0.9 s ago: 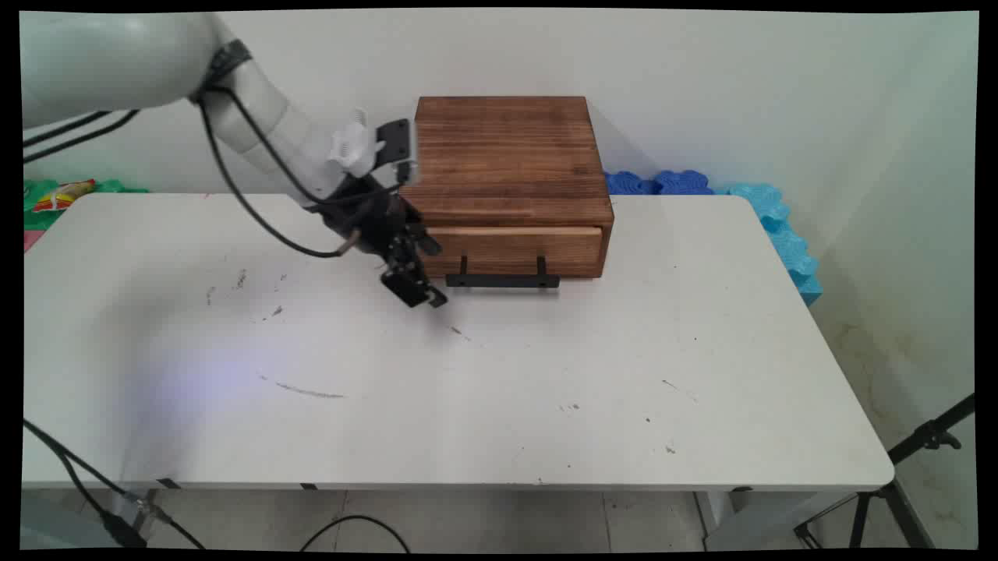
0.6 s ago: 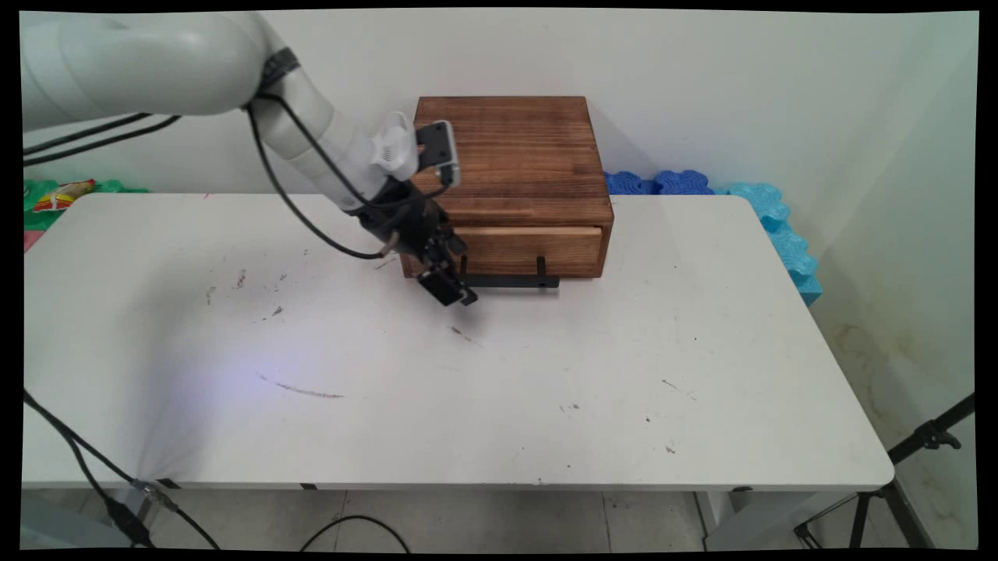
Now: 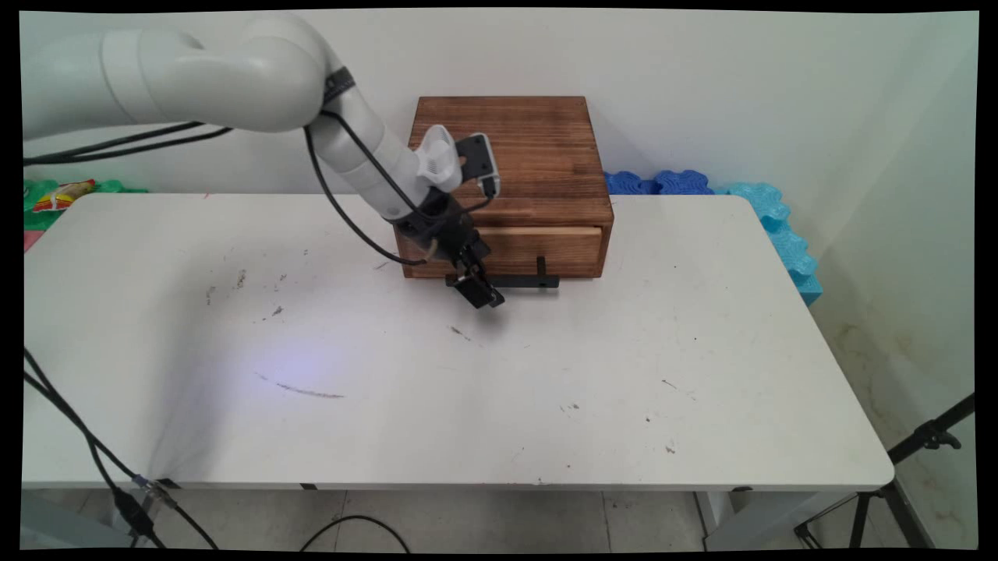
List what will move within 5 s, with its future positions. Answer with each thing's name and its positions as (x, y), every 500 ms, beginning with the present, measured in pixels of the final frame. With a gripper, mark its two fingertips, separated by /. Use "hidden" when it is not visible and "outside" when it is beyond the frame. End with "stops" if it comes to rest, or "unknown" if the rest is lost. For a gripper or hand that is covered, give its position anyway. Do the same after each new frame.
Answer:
wooden drawer with black handle: (502, 217) (502, 217) (502, 217) (502, 217) (503, 222) (504, 232) (504, 246) (505, 263) (506, 277) (507, 292) (508, 305)
blue snack packet: hidden hidden hidden hidden hidden hidden (517, 245) (518, 266) (519, 285) (519, 305) (520, 320)
orange and green snack packet: hidden hidden hidden hidden hidden hidden hidden (502, 232) (503, 249) (504, 266) (504, 280)
black robot gripper: (497, 302)/(487, 252) (510, 307)/(498, 259) (515, 315)/(504, 268) (515, 322)/(504, 275) (513, 332)/(502, 284) (512, 348)/(501, 298) (514, 370)/(502, 318) (516, 398)/(504, 342) (517, 425)/(504, 366) (518, 453)/(505, 391) (519, 477)/(506, 412)

